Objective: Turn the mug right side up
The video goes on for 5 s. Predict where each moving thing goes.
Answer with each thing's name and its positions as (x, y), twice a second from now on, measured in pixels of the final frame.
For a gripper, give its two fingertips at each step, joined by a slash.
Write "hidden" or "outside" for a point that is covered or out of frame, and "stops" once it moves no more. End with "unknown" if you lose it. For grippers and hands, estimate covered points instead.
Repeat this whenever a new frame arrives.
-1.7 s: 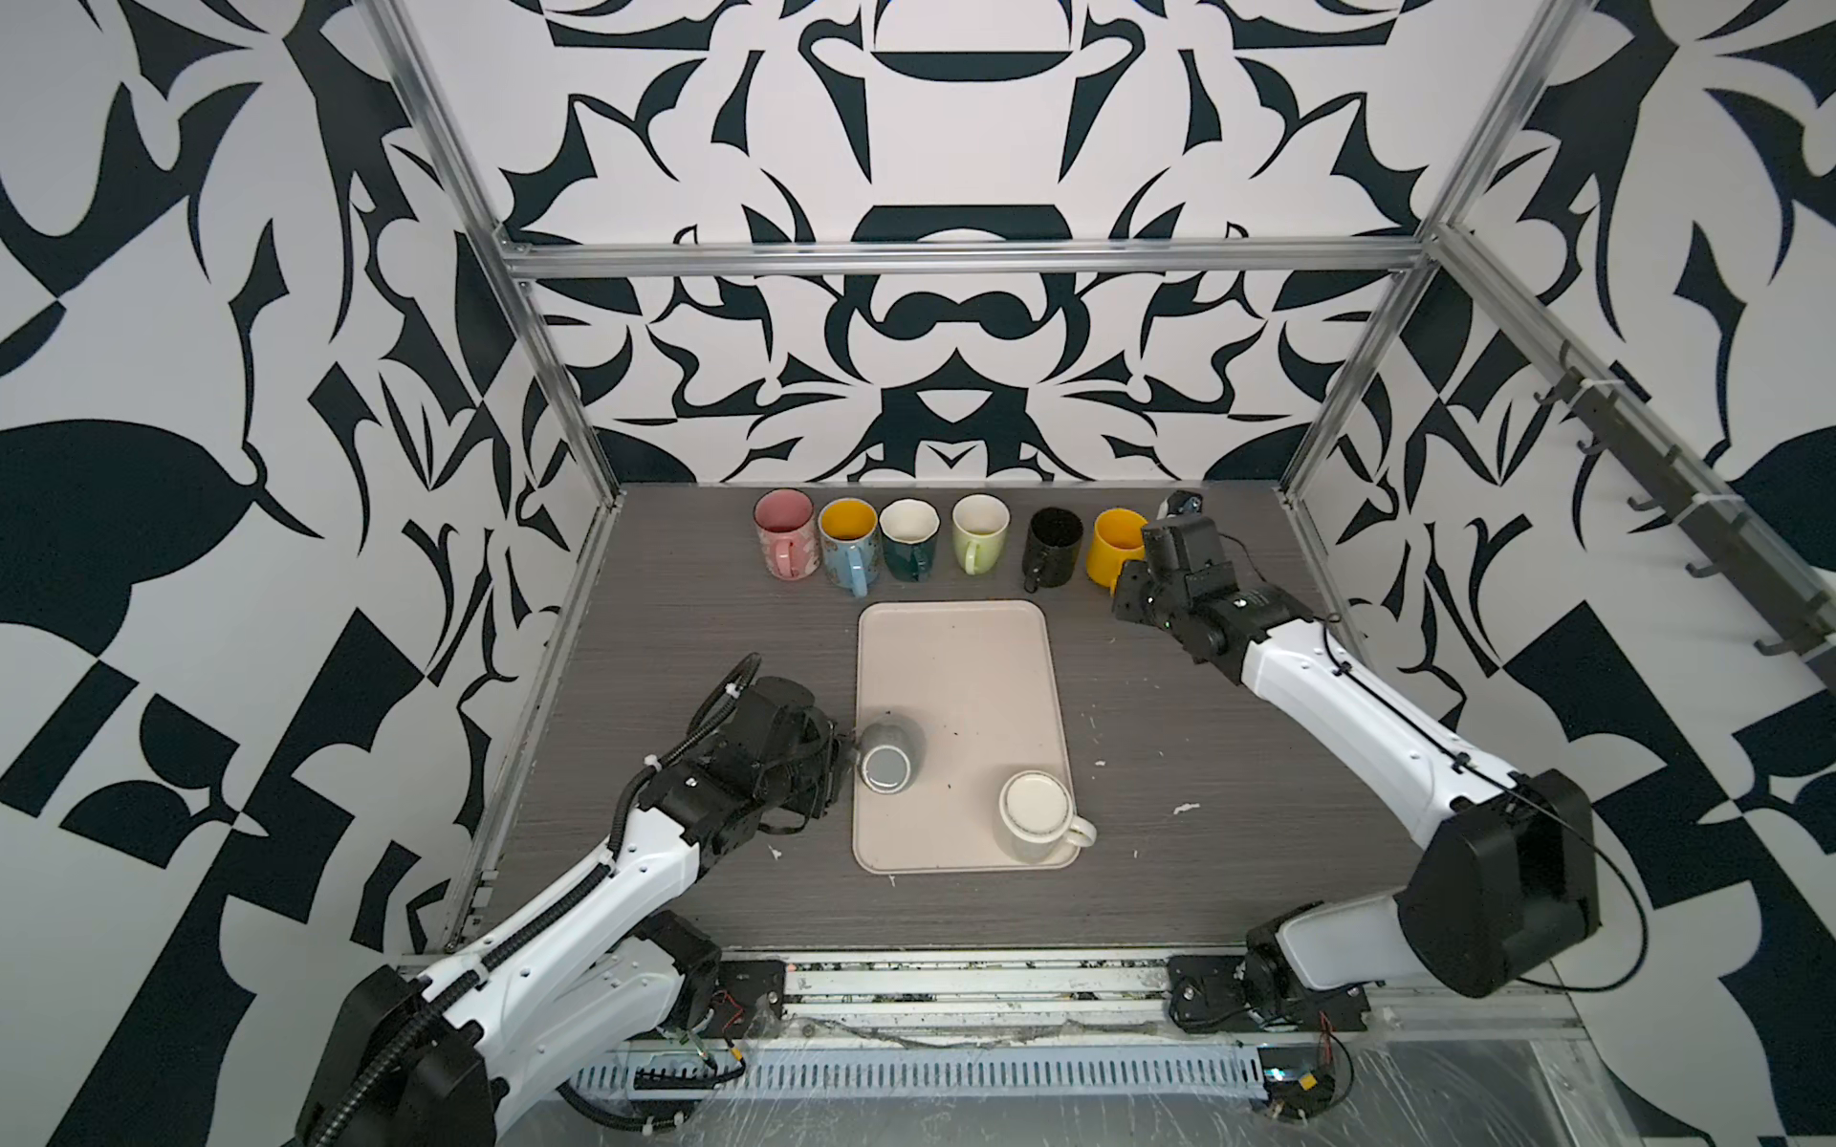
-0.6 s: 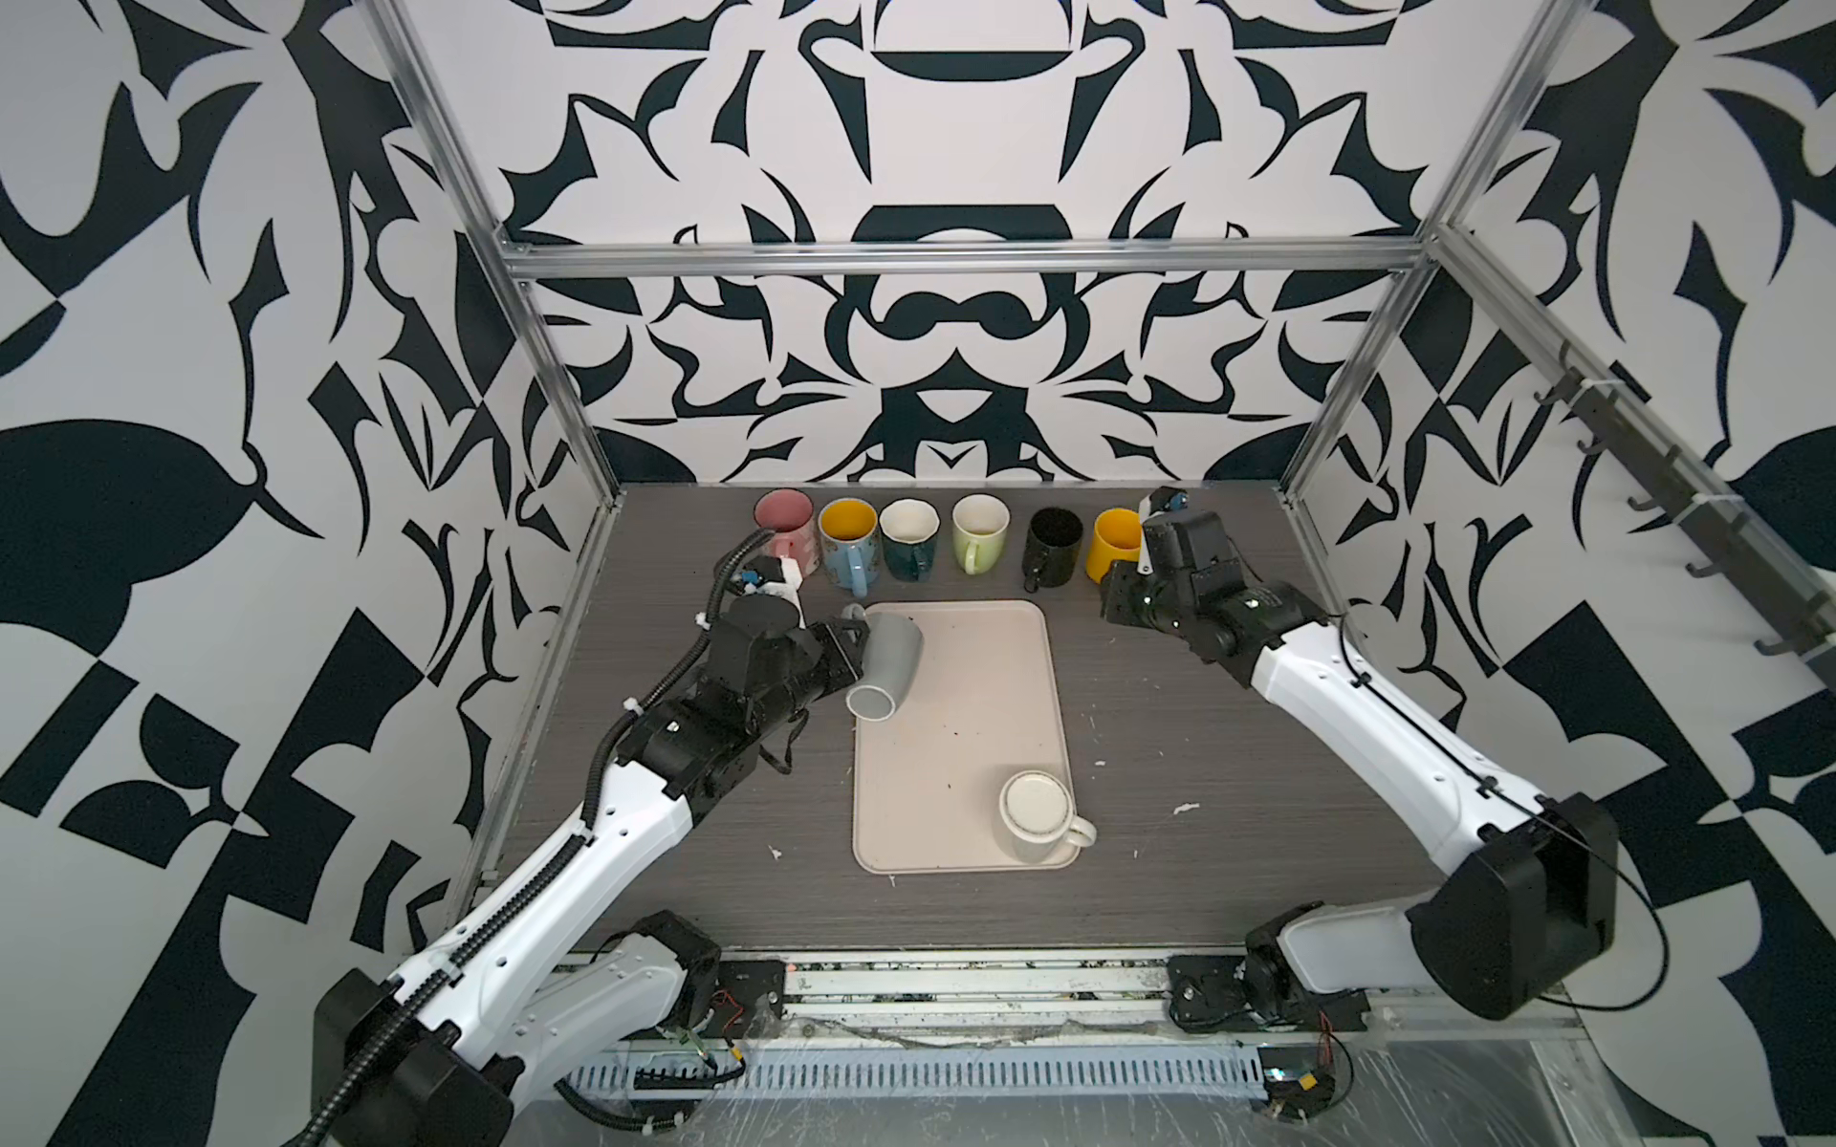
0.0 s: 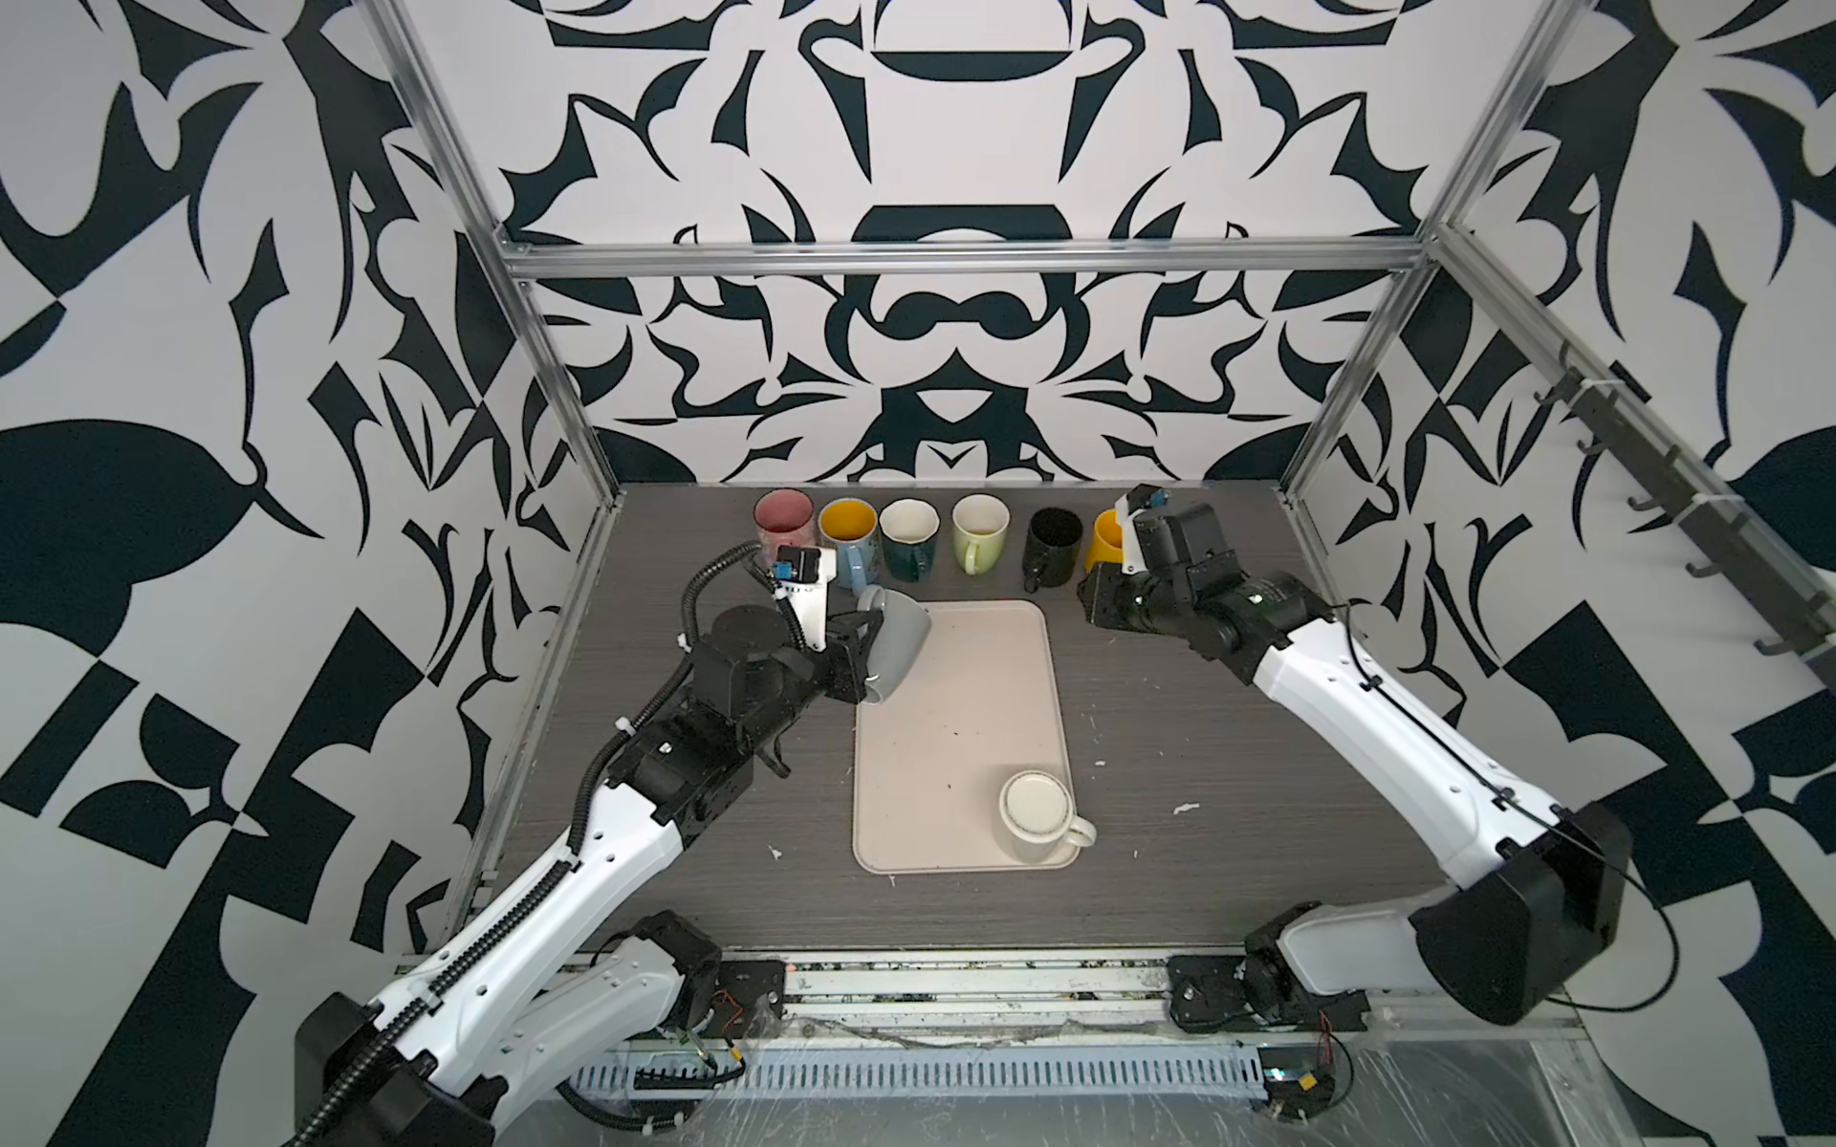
gray mug: (886, 642) (903, 621) (920, 601) (937, 583) (943, 579) (947, 579) (952, 579) (955, 580) (953, 582) (973, 562) (1026, 536)
robot's left gripper: (871, 612)/(881, 615) (894, 620)/(905, 626) (937, 604)/(946, 611) (976, 595)/(981, 602) (980, 591)/(985, 597) (984, 592)/(988, 598) (982, 593)/(987, 599) (985, 583)/(997, 599) stops
robot's right gripper: (1079, 590)/(1101, 593) (1043, 578)/(1062, 581) (1011, 570)/(1028, 578) (996, 566)/(1015, 576) (992, 581)/(1012, 591) (986, 589)/(996, 595) (989, 596)/(994, 599) (998, 598)/(1002, 600) (993, 592)/(996, 595) (1011, 564)/(1014, 567) (1055, 534)/(1058, 537)

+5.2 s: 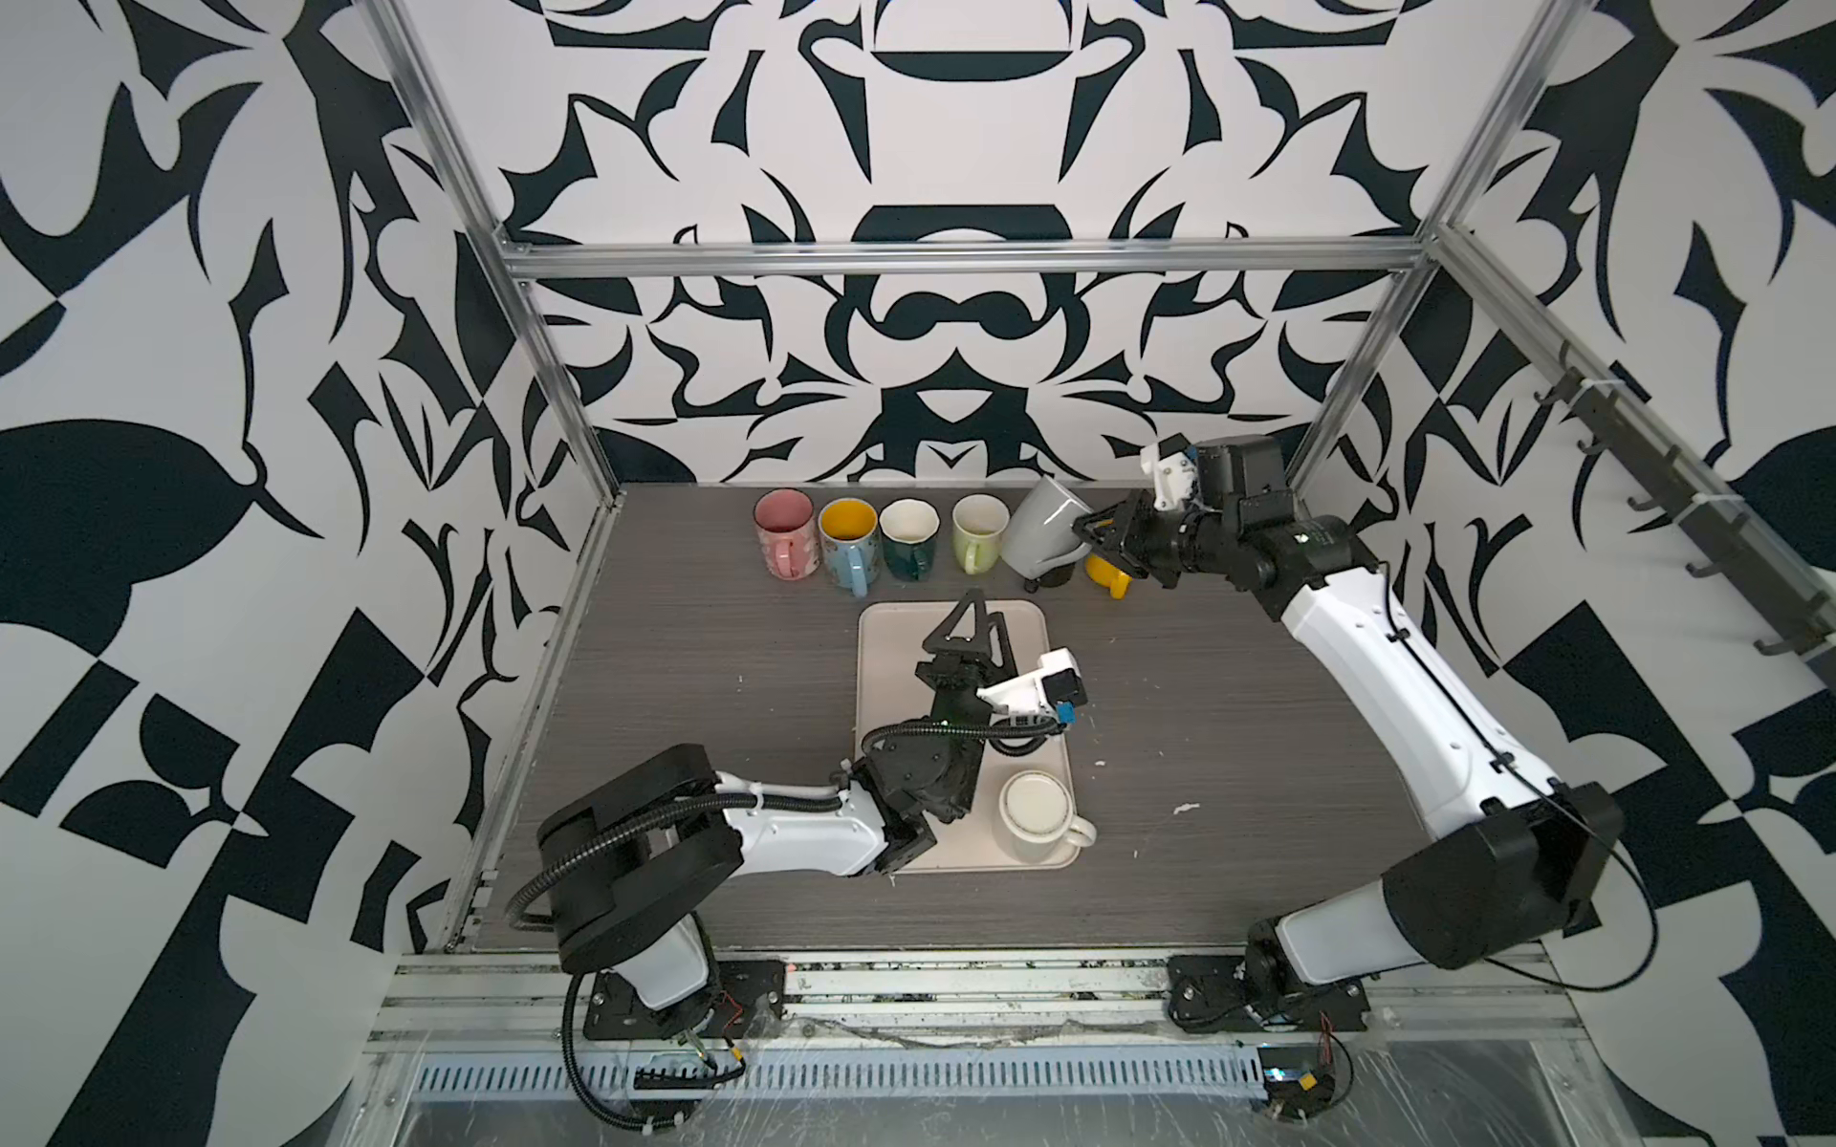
gray mug: (1047, 528) (1114, 575) (1132, 612) (1119, 617) (1110, 617) (1102, 617) stops
robot's left gripper: (978, 592)/(997, 613) (902, 552)/(943, 578) (877, 562)/(925, 585) (880, 570)/(929, 592) (878, 570)/(928, 591) (877, 569)/(927, 590) (876, 569)/(927, 590) (874, 570)/(925, 592) (861, 582)/(916, 604) (827, 593)/(884, 610) (807, 609)/(866, 623)
robot's right gripper: (1077, 535)/(1080, 538) (1137, 573)/(1143, 575) (1151, 625)/(1157, 625) (1131, 624)/(1137, 624) (1120, 632)/(1125, 632) (1113, 628)/(1118, 628) (1098, 642)/(1112, 642) (1090, 647)/(1119, 646) (1110, 621)/(1145, 622) (1087, 696)/(1118, 703) (1088, 785)/(1115, 812)

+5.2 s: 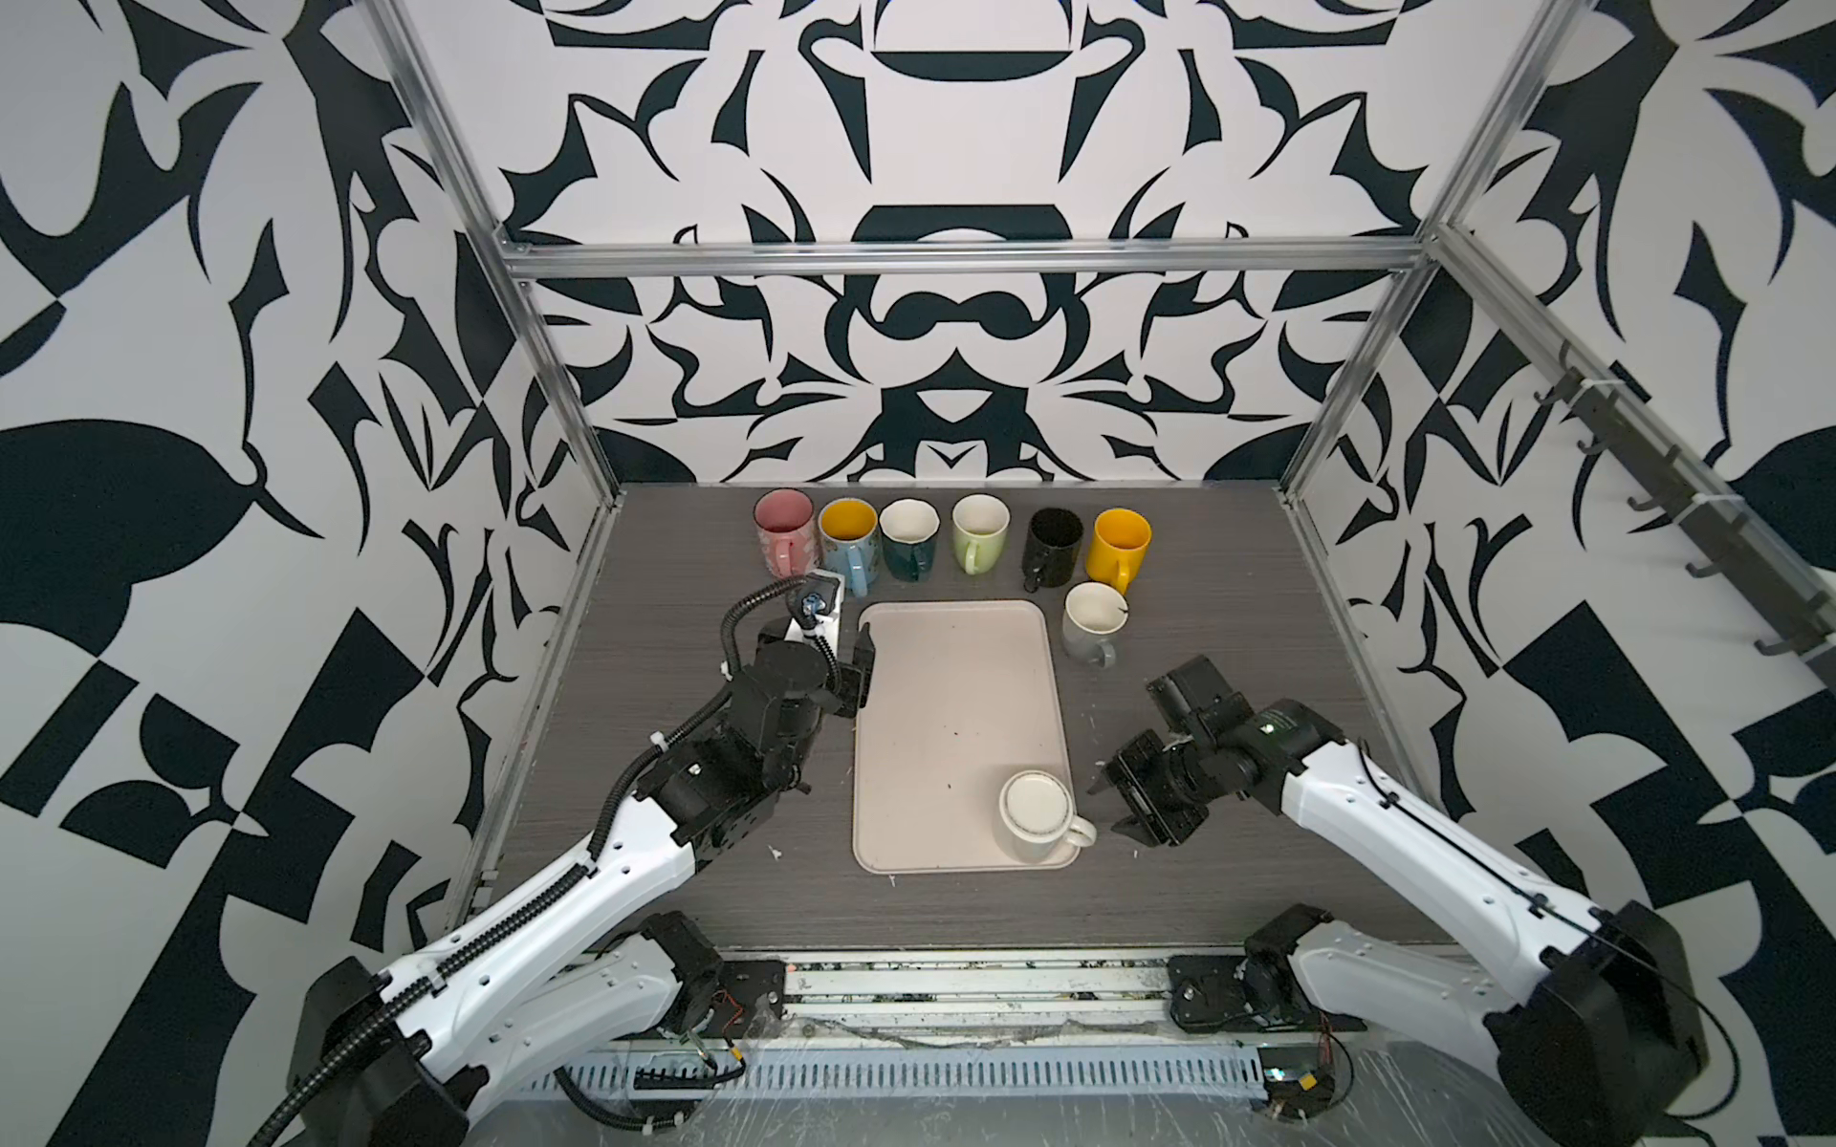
white mug with red interior: (1038, 817) (1038, 817) (1037, 814) (1034, 810) (1029, 809) (1025, 809) (1019, 814) (1010, 794) (1002, 754) (1001, 714) (994, 683)
robot's left gripper: (807, 612)/(865, 626) (808, 611)/(866, 624) (805, 615)/(864, 626) (804, 615)/(862, 627) (800, 621)/(859, 632) (799, 622)/(857, 633) (797, 623)/(856, 633) (796, 623)/(855, 633) (803, 619)/(862, 629) (844, 568)/(903, 578) (885, 597)/(932, 603)
robot's right gripper: (1091, 793)/(1113, 828) (1081, 800)/(1100, 846) (1073, 798)/(1087, 844) (1068, 801)/(1074, 827) (1063, 802)/(1070, 827) (1058, 794)/(1065, 818) (1055, 802)/(1057, 808) (1052, 790)/(1054, 796) (1049, 719)/(1052, 724) (1021, 685)/(1026, 686) (1003, 675)/(1008, 672)

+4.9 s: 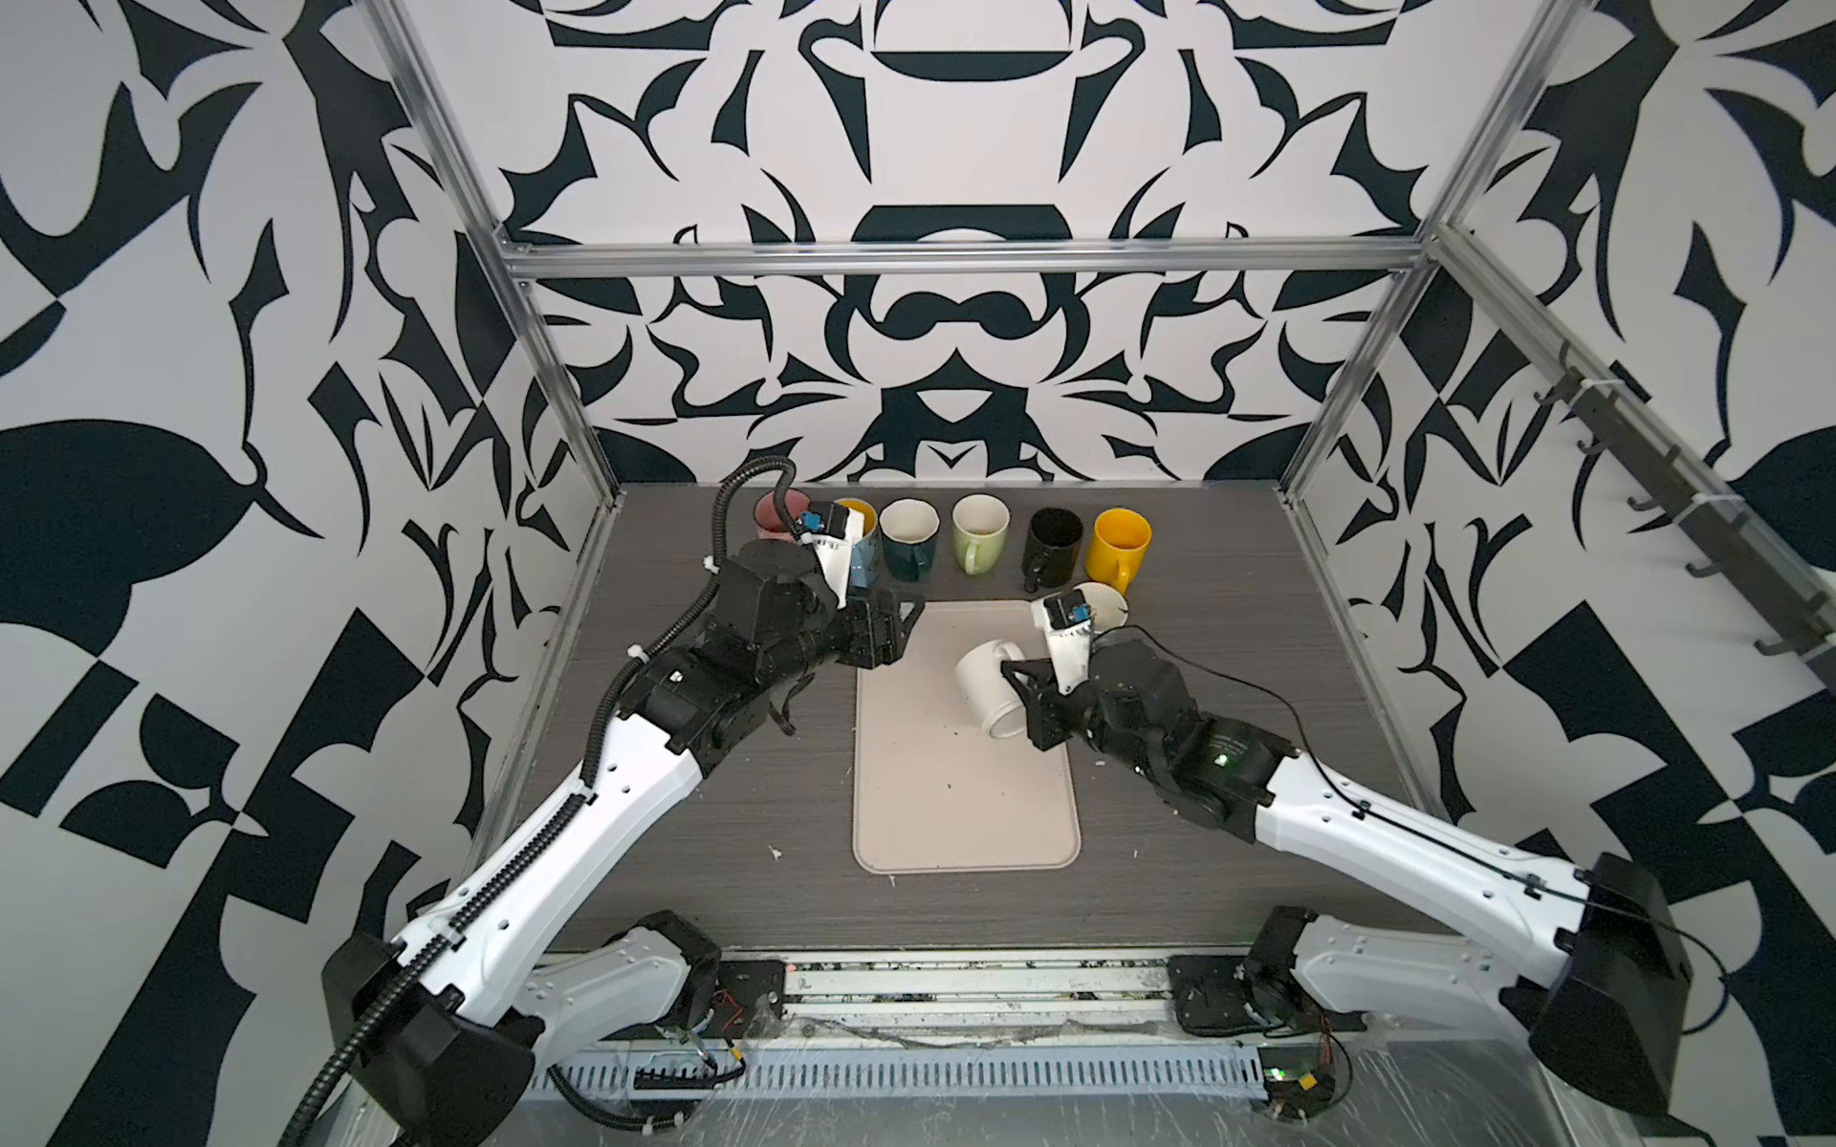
white mug with red interior: (995, 688) (987, 660) (972, 637) (957, 617) (952, 607) (950, 605) (956, 607) (961, 610) (955, 619) (940, 610) (907, 597)
robot's left gripper: (872, 594)/(923, 601) (932, 619)/(969, 618) (922, 637)/(959, 635) (899, 641)/(939, 639) (894, 632)/(929, 629) (906, 631)/(929, 627) (919, 627)/(929, 625) (921, 632)/(930, 629) (915, 638)/(924, 635) (905, 633)/(914, 630) (872, 621)/(881, 617)
robot's right gripper: (1009, 670)/(1015, 668) (974, 678)/(979, 673) (951, 656)/(955, 651) (926, 647)/(929, 643) (920, 641)/(923, 637) (918, 638)/(921, 635) (924, 636)/(927, 633) (927, 639)/(929, 635) (918, 648)/(931, 631) (918, 648)/(942, 621) (939, 652)/(971, 626)

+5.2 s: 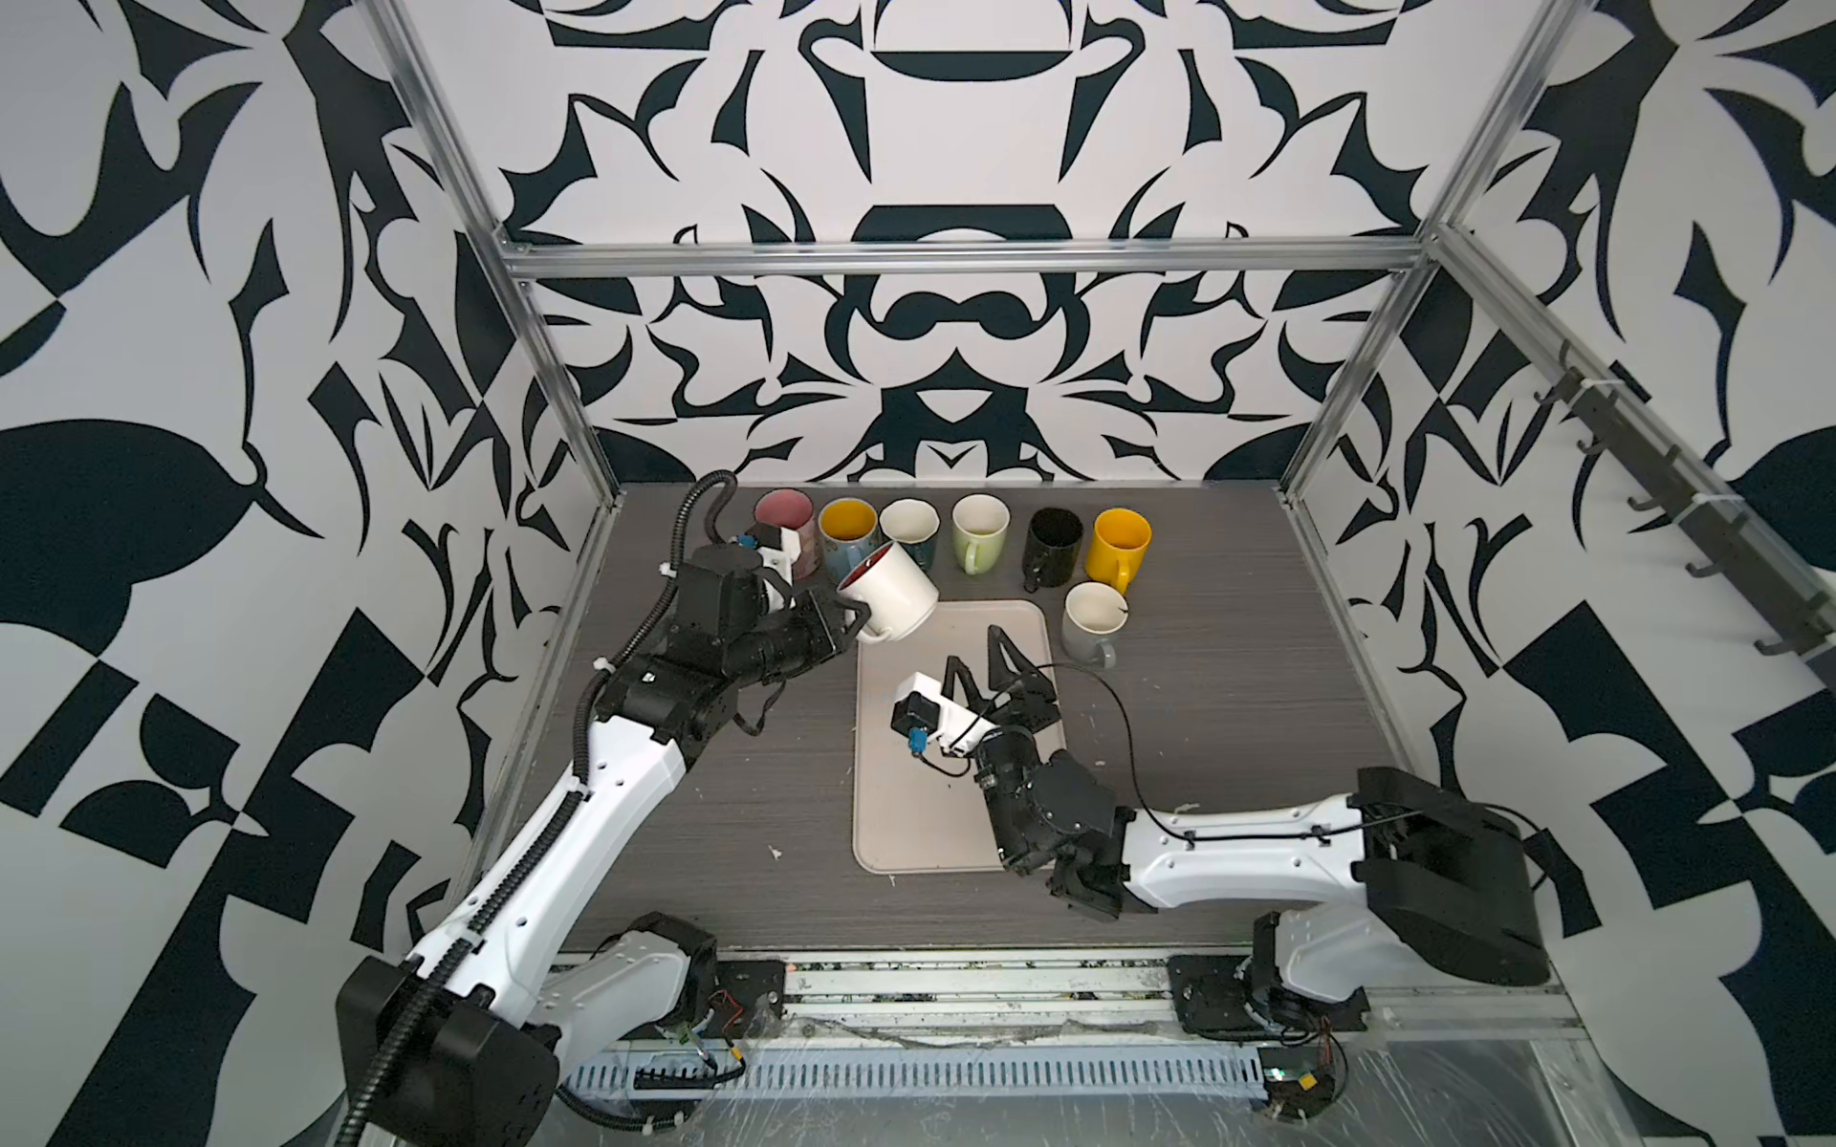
white mug with red interior: (889, 594) (834, 603) (800, 624) (794, 634) stops
robot's left gripper: (858, 614)/(867, 610) (817, 620)/(827, 616) (773, 649)/(785, 646) (778, 652)/(790, 650) (791, 661)/(802, 659) (799, 661)/(810, 660) (799, 663)/(810, 661) (799, 666)/(810, 665) (788, 667)/(818, 663) (733, 643)/(789, 635) (624, 653)/(701, 627)
robot's right gripper: (955, 655)/(992, 628) (987, 668)/(1033, 641) (1044, 658)/(1097, 638) (1044, 662)/(1097, 643) (1046, 665)/(1097, 647) (1050, 669)/(1102, 651) (1050, 669)/(1102, 652) (1052, 670)/(1104, 653) (1053, 671)/(1105, 654) (1099, 626)/(1167, 617) (1161, 615)/(1229, 636)

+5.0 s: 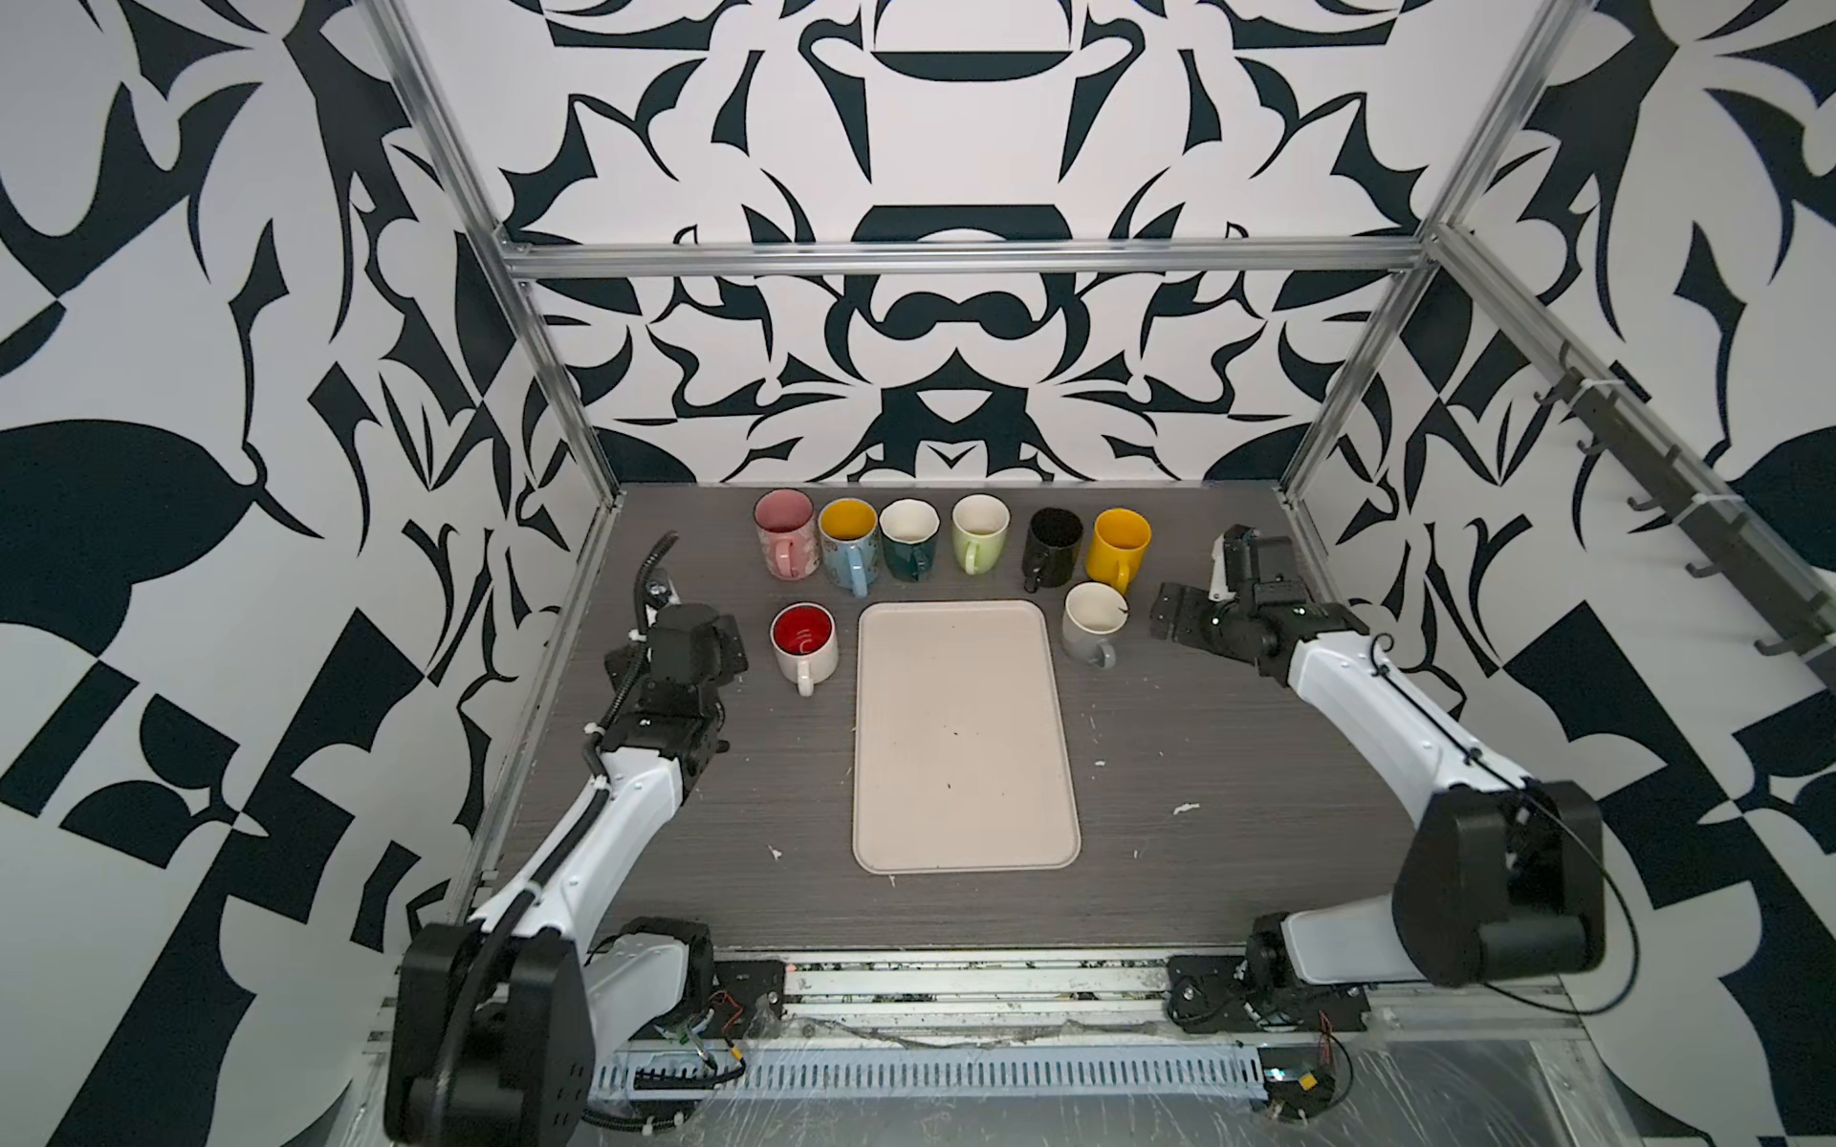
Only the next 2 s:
robot's left gripper: (631, 647)/(709, 623) (611, 680)/(679, 646) (634, 671)/(702, 646) stops
robot's right gripper: (1157, 612)/(1227, 631) (1183, 639)/(1252, 660) (1198, 666)/(1268, 686) (1160, 664)/(1232, 668) (1164, 655)/(1237, 659)

